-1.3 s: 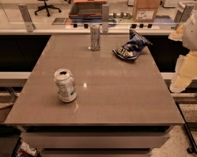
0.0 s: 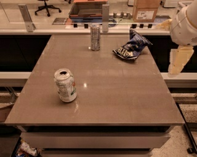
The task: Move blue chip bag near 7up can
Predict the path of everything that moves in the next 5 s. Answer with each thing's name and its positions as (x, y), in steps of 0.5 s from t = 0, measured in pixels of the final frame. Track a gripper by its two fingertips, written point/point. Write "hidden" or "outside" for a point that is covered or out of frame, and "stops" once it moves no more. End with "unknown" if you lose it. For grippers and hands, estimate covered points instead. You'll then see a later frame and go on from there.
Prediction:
robot gripper: (171, 75)/(156, 26) (167, 72)/(154, 24) (159, 63)/(148, 17) (150, 55)/(140, 13) (144, 55)/(134, 19) (142, 58)/(132, 25) (139, 57)/(131, 31) (137, 54)/(130, 37) (135, 52)/(132, 41) (135, 51)/(132, 41) (135, 50)/(132, 40)

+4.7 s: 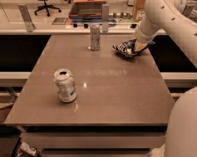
blue chip bag: (133, 47) (134, 45) (137, 44) (138, 45) (136, 50) (134, 56) (128, 64) (119, 74) (114, 79) (114, 78) (113, 83)
robot gripper: (135, 51)/(131, 41) (135, 49)/(132, 39) (138, 47)/(134, 37) (139, 48)/(136, 37) (137, 54)/(134, 43) (135, 60)/(132, 48) (130, 69)/(127, 56) (122, 79)/(119, 64) (117, 83)/(114, 68) (117, 82)/(114, 66) (119, 89)/(112, 60)

